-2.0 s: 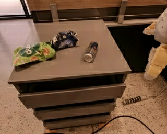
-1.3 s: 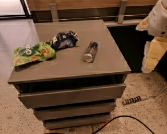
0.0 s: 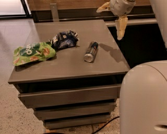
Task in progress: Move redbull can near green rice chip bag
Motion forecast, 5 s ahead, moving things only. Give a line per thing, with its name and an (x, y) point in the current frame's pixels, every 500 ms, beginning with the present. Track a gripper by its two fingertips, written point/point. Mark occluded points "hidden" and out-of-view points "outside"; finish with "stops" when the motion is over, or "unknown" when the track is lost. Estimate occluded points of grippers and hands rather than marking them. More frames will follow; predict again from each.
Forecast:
robot gripper: (97, 12)/(119, 40) (95, 12)/(117, 40) (91, 14)/(116, 40) (88, 17)/(116, 41) (89, 21)/(118, 44) (89, 25)/(119, 46) (86, 31)/(118, 49) (82, 36)/(114, 53) (81, 39)/(112, 55) (81, 46)/(105, 56) (83, 48)/(101, 55)

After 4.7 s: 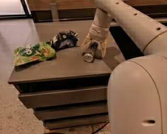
redbull can: (91, 52) (91, 50) (91, 48) (86, 47) (77, 46) (76, 46) (70, 47) (62, 49) (57, 50) (55, 51) (54, 51)
green rice chip bag: (34, 53) (34, 53) (34, 53) (34, 53) (34, 53) (34, 53) (34, 53) (33, 53) (32, 53) (30, 53) (29, 53)
robot gripper: (81, 48)/(103, 57) (84, 48)/(100, 54) (86, 47)/(97, 52) (81, 45)/(91, 51) (72, 44)/(81, 51) (71, 45)/(81, 51) (65, 46)/(75, 52) (57, 47)/(67, 54) (51, 48)/(61, 55) (50, 48)/(60, 56) (49, 49)/(59, 57)

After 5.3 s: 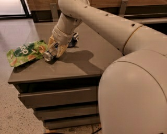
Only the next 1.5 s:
robot gripper: (48, 49)/(58, 57) (52, 43)/(67, 58) (56, 37)/(76, 59) (58, 32)/(83, 59)

